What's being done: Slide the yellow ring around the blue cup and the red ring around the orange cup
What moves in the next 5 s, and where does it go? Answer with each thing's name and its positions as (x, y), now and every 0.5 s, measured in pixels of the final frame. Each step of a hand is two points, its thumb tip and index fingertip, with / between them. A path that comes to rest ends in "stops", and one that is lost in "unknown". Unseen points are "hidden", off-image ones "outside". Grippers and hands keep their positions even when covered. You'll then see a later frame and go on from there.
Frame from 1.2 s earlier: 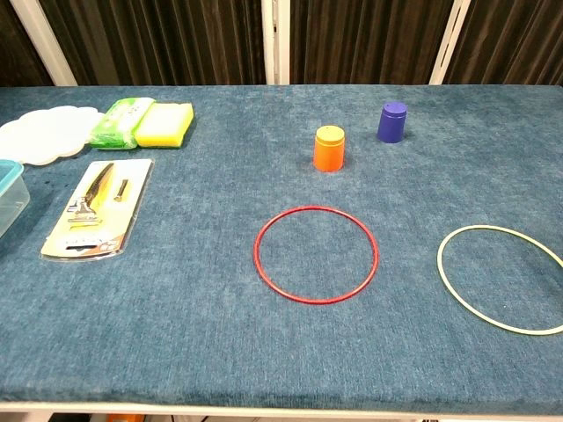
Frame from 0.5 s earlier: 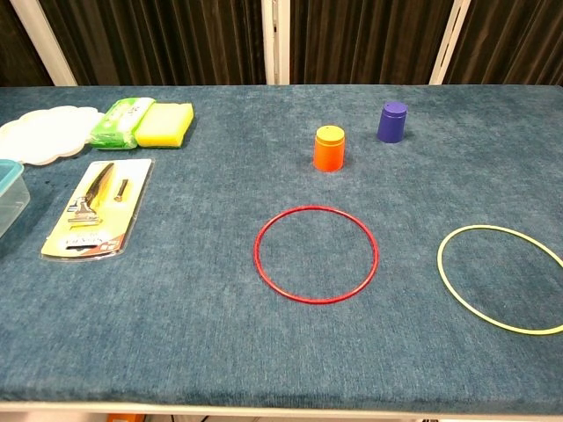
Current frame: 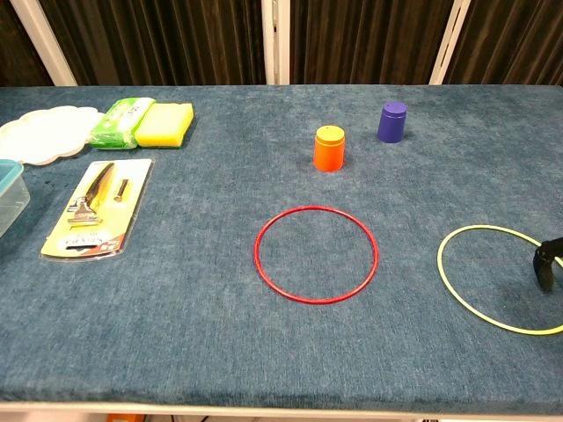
yellow ring: (509, 280) (510, 279) (511, 275) (513, 238) (484, 152) (428, 103) (408, 114) (403, 129) stops
red ring: (316, 254) (316, 254) (316, 254) (316, 254) (316, 254) (316, 254) (316, 254) (316, 254) (316, 254) (316, 247) (330, 214)
right robot hand: (561, 306)/(548, 289) (561, 311)/(558, 302) (561, 308)/(561, 304) (559, 283)/(558, 279) (530, 200)/(523, 194) (461, 139)/(457, 134) (449, 148)/(427, 124) (441, 186)/(411, 162) (420, 254)/(391, 239) (379, 267)/(364, 260) (376, 254)/(371, 250)

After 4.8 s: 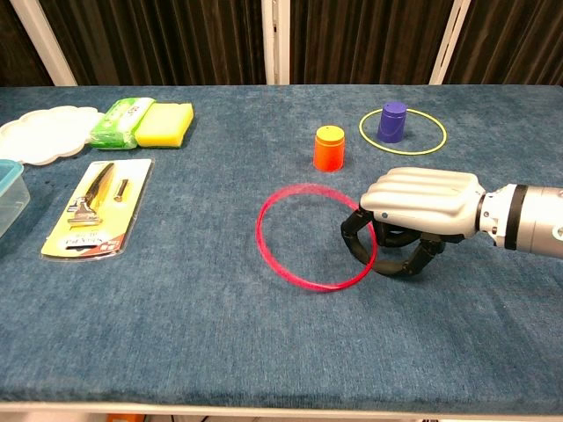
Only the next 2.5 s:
red ring: (317, 237) (349, 179) (369, 123) (344, 132) (318, 164) (319, 166)
right robot hand: (373, 266)/(368, 262) (381, 236)/(376, 232) (397, 178)/(392, 174) (370, 171)/(367, 164) (369, 168)/(340, 149) outside

